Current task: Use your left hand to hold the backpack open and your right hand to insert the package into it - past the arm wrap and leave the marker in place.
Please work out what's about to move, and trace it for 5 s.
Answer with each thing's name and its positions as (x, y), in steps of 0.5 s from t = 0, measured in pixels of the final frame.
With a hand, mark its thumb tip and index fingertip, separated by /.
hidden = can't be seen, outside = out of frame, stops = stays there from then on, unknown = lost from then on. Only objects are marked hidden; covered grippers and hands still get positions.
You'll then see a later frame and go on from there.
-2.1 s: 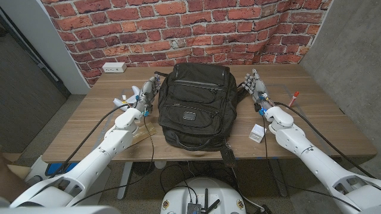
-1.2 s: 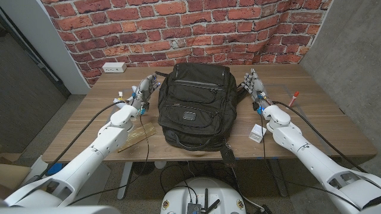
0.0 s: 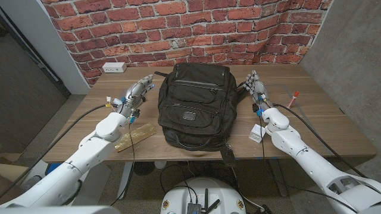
left robot hand: (153, 86)/(152, 75) (152, 87)/(152, 76) (151, 87)/(152, 77) (154, 88)/(155, 79) (157, 93)/(159, 82) (159, 101)/(163, 86) (159, 107)/(166, 92) (160, 114)/(169, 97) (159, 121)/(170, 103) (157, 126)/(169, 107) (154, 129)/(168, 110)

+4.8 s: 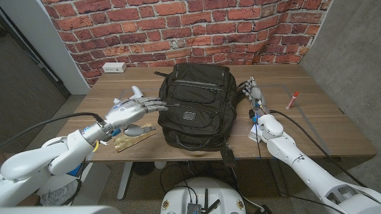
left robot hand: (155, 128)/(168, 109) (155, 131)/(169, 112) (156, 130)/(170, 114) (159, 127)/(171, 113) (160, 126)/(172, 112) (161, 123)/(171, 115) (161, 121)/(169, 117) (161, 118)/(168, 115) (161, 115)/(167, 113) (161, 110)/(166, 108) (162, 107)/(166, 105)

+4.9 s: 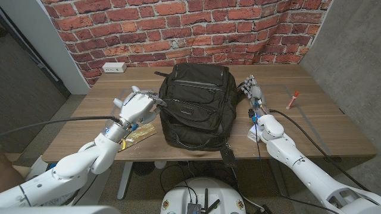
left robot hand: (161, 108)/(166, 105) (162, 104)/(167, 102) (163, 101)/(168, 98) (165, 95)/(170, 92) (167, 90)/(172, 87) (169, 85)/(174, 81) (174, 79)/(179, 76) (177, 74)/(182, 71) (176, 69)/(181, 66) (175, 65)/(179, 62) (174, 63)/(178, 60)
right robot hand: (242, 88)/(251, 75) (242, 86)/(252, 73) (242, 84)/(252, 71) (241, 85)/(250, 72) (241, 86)/(249, 72) (241, 86)/(248, 73) (243, 87)/(248, 75) (245, 89)/(249, 77) (247, 92)/(247, 80) (243, 90)/(244, 84) (238, 92)/(243, 88)

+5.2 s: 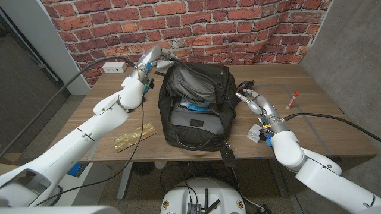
right robot hand: (236, 94)/(244, 90) (239, 100)/(248, 95) (243, 108)/(252, 100) (244, 115)/(254, 103) (246, 122)/(255, 108) (247, 129)/(256, 112) (248, 133)/(256, 114) (248, 135)/(257, 115) (248, 136)/(257, 117) (248, 137)/(257, 121) (249, 137)/(257, 122)

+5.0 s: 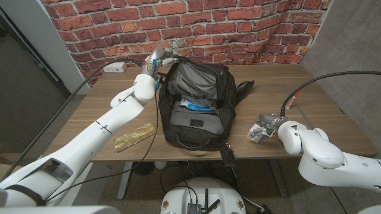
small white package: (257, 133) (257, 133) (257, 132) (258, 131) (258, 130) (258, 127) (258, 123) (258, 119) (255, 117) (251, 114) (248, 112)
right robot hand: (249, 137)/(257, 122) (251, 136)/(257, 122) (252, 134)/(257, 121) (253, 132)/(258, 120) (254, 130)/(258, 119) (254, 127)/(259, 116) (254, 124)/(259, 113) (253, 121)/(260, 109) (251, 118)/(257, 106) (247, 115)/(253, 103) (244, 113)/(250, 101)

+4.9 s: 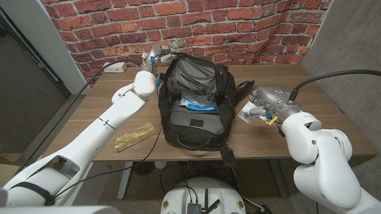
small white package: (248, 112) (245, 111) (240, 110) (232, 109) (224, 110) (216, 110) (210, 111) (205, 112) (200, 112) (197, 112) (196, 112)
right robot hand: (245, 113)/(251, 101) (242, 112)/(248, 100) (237, 111)/(243, 98) (230, 111)/(235, 98) (222, 112)/(227, 98) (214, 112)/(218, 99) (206, 114)/(211, 99) (201, 115)/(207, 99) (196, 115)/(202, 100) (192, 115)/(198, 100) (191, 116)/(196, 100)

